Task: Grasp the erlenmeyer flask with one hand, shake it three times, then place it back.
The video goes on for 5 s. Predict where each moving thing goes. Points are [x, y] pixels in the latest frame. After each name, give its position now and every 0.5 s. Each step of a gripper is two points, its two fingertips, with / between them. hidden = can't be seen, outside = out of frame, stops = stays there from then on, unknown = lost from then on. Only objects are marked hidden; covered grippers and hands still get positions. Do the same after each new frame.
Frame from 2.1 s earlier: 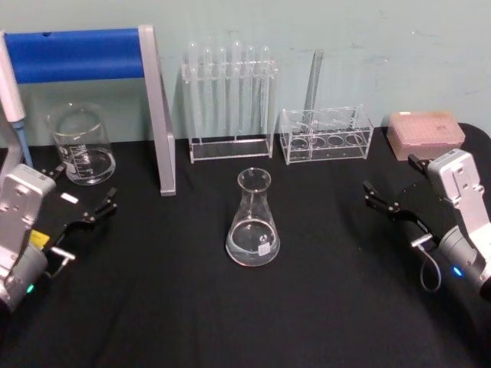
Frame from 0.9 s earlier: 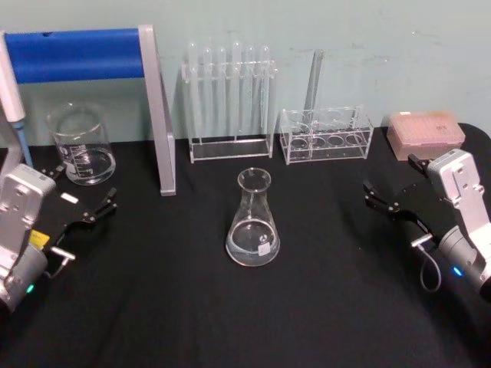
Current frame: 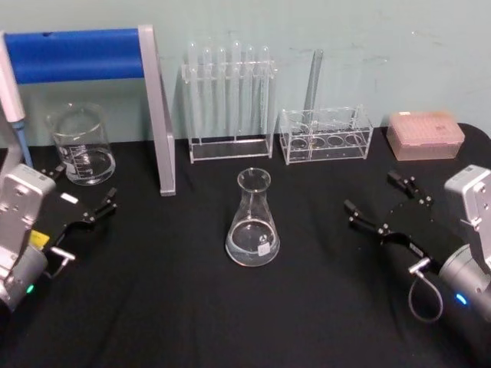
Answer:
glass erlenmeyer flask: [253, 221] [253, 221] [253, 221] [253, 221] [253, 221] [253, 221] [254, 220] [255, 219] [256, 217] [264, 191] [268, 174]
robot's right gripper: [349, 204]/[391, 176] [309, 231]/[346, 201] [276, 239]/[310, 205] [252, 218]/[286, 184] [238, 206]/[273, 175] [234, 198]/[269, 169] [234, 198]/[269, 169] [240, 192]/[262, 174] [244, 187]/[261, 174] [253, 153]/[271, 140] [258, 142]/[276, 129]

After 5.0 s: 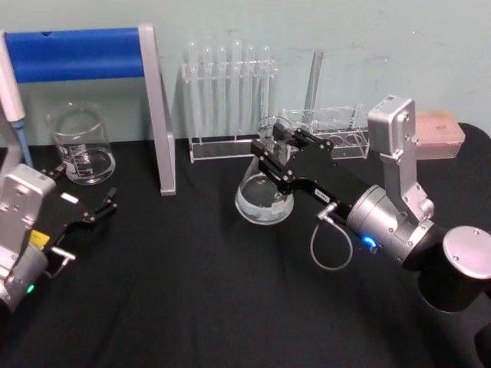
glass erlenmeyer flask: [268, 174] [266, 178] [228, 203] [190, 228] [187, 235] [224, 201] [282, 163] [334, 140] [307, 155] [252, 184] [205, 223]
robot's right gripper: [258, 142]/[276, 129] [256, 146]/[274, 133] [222, 162]/[240, 147] [172, 197]/[189, 178] [157, 214]/[174, 194] [206, 167]/[225, 152] [280, 122]/[299, 112] [330, 106]/[351, 99] [316, 113]/[336, 105] [235, 152]/[254, 139] [183, 196]/[200, 178]

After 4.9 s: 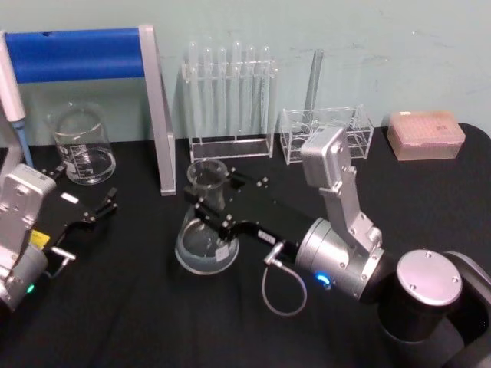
glass erlenmeyer flask: [207, 220] [195, 235] [247, 187] [307, 153] [331, 143] [292, 165] [239, 193] [219, 211] [243, 186] [305, 150] [331, 142]
robot's right gripper: [190, 189]/[208, 171] [177, 204]/[195, 185] [231, 155]/[250, 141] [304, 115]/[324, 106] [332, 107]/[353, 99] [283, 125]/[303, 114] [221, 161]/[240, 145] [195, 187]/[212, 169] [229, 155]/[248, 140] [297, 116]/[318, 106] [326, 108]/[347, 100]

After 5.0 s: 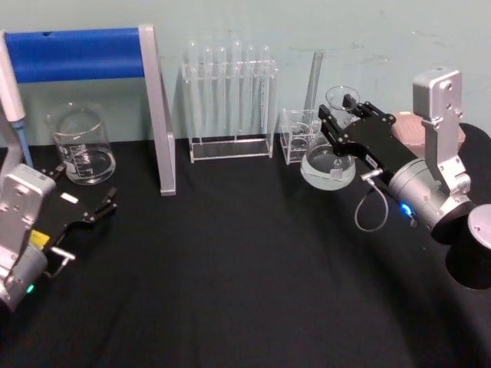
glass erlenmeyer flask: [331, 142] [312, 149] [279, 165] [266, 175] [260, 190] [256, 204] [255, 215] [253, 221] [252, 224] stops
robot's right gripper: [326, 108]/[347, 100] [303, 116]/[324, 106] [264, 134]/[283, 122] [255, 142]/[273, 129] [247, 162]/[265, 148] [244, 175]/[261, 161] [242, 186]/[258, 172] [241, 192]/[257, 179] [240, 194]/[256, 181] [239, 195]/[257, 179] [232, 202]/[266, 173]

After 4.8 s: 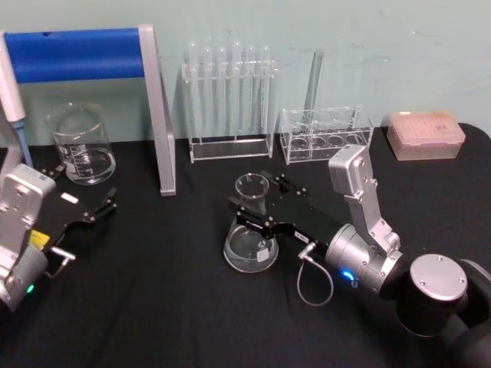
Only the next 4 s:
robot's right gripper: [234, 199]/[262, 175] [231, 202]/[266, 173] [245, 221]/[276, 186] [287, 203]/[322, 171] [324, 159]/[369, 140] [331, 167]/[375, 146] stops

